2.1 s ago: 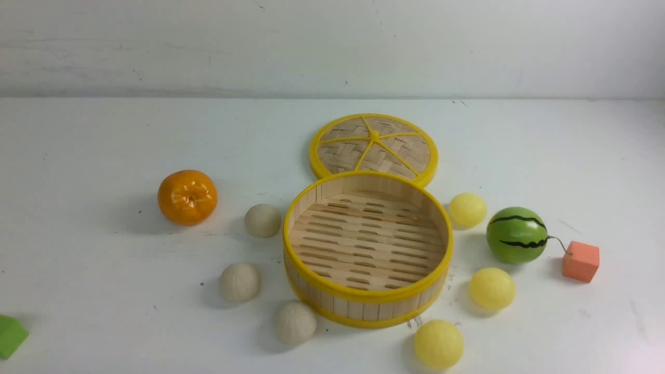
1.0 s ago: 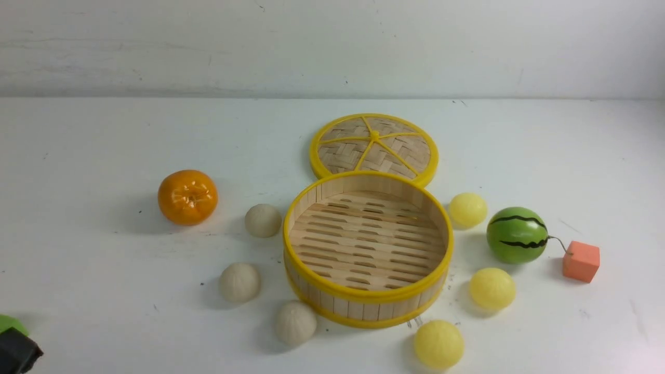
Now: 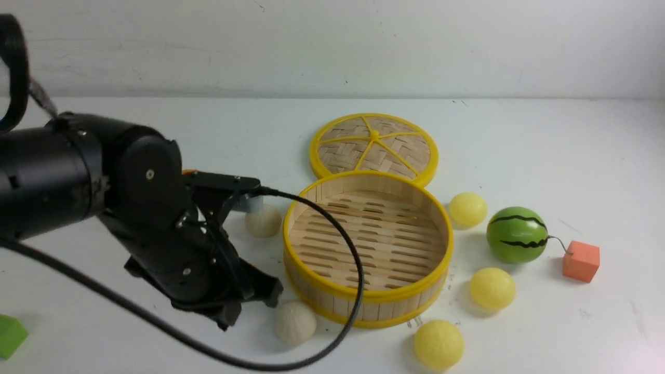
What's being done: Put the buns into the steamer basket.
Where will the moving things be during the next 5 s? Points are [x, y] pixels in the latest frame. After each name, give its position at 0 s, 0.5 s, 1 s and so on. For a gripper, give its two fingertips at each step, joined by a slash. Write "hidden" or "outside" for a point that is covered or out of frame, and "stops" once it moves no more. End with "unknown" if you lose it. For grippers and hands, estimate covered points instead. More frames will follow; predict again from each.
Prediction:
white bun: hidden hidden [240, 283] [267, 260] [300, 233] [320, 214] [321, 212] [321, 212] [321, 212] hidden hidden
white bun: [263, 220] [263, 220] [263, 220] [263, 220] [263, 220] [263, 220] [263, 220] [263, 220] [280, 230] [319, 254] [343, 268]
robot's left gripper: [234, 318]/[234, 318] [227, 264]/[229, 265] [233, 269]/[252, 273] [258, 223]/[258, 224] [328, 199]/[329, 200] [293, 170]/[328, 182] [247, 196]/[247, 196] [255, 204]/[274, 209] [263, 213]/[265, 213] [342, 215]/[342, 215] [331, 242]/[342, 249]

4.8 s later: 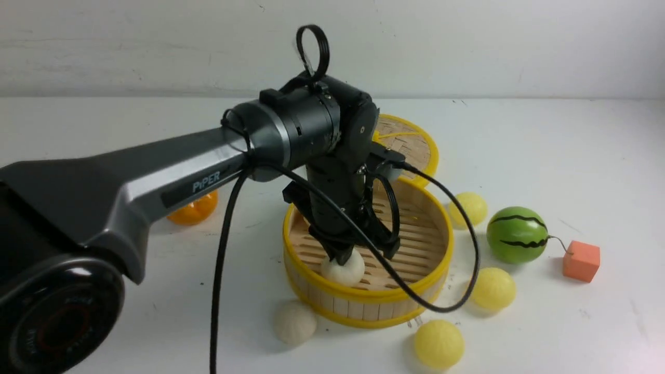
white bun: [295, 323] [295, 323] [295, 323] [295, 323] [295, 323] [291, 319] [341, 246] [361, 229] stops
robot's left gripper: [345, 254]/[347, 254] [321, 199]/[355, 211] [279, 336]/[279, 336] [289, 314]/[310, 324] [291, 301]/[310, 312] [296, 319]/[297, 319] [355, 211]/[355, 211] [368, 217]/[371, 218] [332, 156]/[371, 168] [234, 193]/[234, 193] outside

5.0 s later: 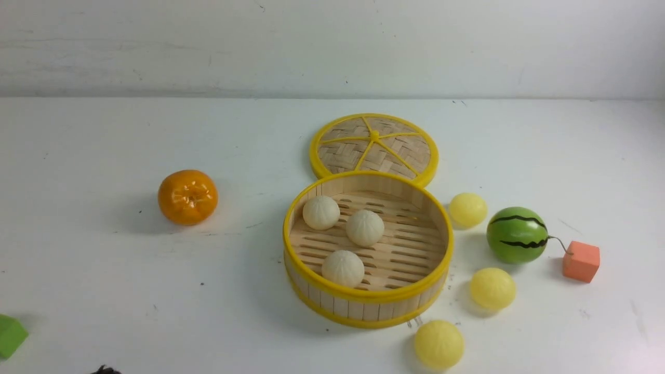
yellow bun: [439, 344] [439, 344] [439, 344] [439, 344] [439, 344] [443, 344] [439, 332] [414, 256] [397, 261] [390, 264] [389, 264]
robot's right gripper: outside outside [609, 346]/[632, 348] [466, 342]/[487, 334] [422, 328]/[442, 320] [427, 337]/[446, 330] [443, 342]/[444, 341] [424, 241]/[425, 240] [389, 261]/[398, 257] [465, 216]/[507, 202] [488, 278]/[509, 278]

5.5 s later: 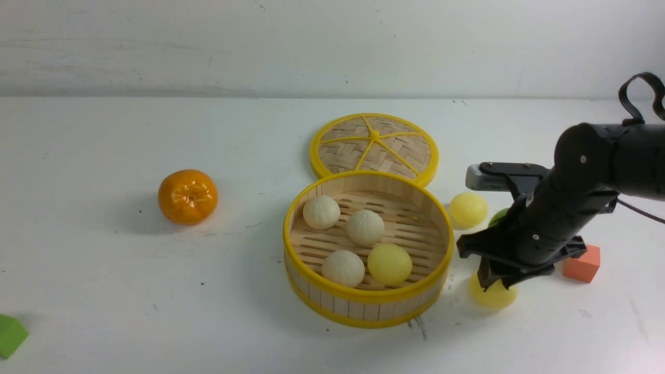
yellow bun: [494, 288] [496, 279] [420, 219] [418, 241] stops
yellow bun: [468, 210] [468, 210] [468, 210] [468, 210] [468, 210] [468, 210] [468, 210] [444, 190] [409, 179] [392, 199] [390, 208]
robot's right gripper: [479, 280]/[500, 280] [496, 270]/[498, 270] [424, 212]/[426, 212] [412, 230]/[431, 226] [482, 174]/[511, 172] [463, 183]/[482, 184] [456, 202]/[473, 202] [475, 189]/[476, 188] [407, 167]/[408, 167] [390, 189]/[392, 188] [386, 188]/[417, 180]

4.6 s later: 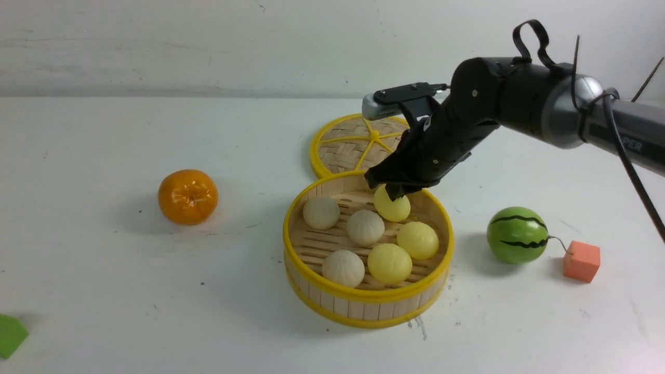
robot's right gripper: [391, 193]/[395, 191] [398, 170]/[433, 162] [537, 212]/[537, 212] outside outside outside outside stops

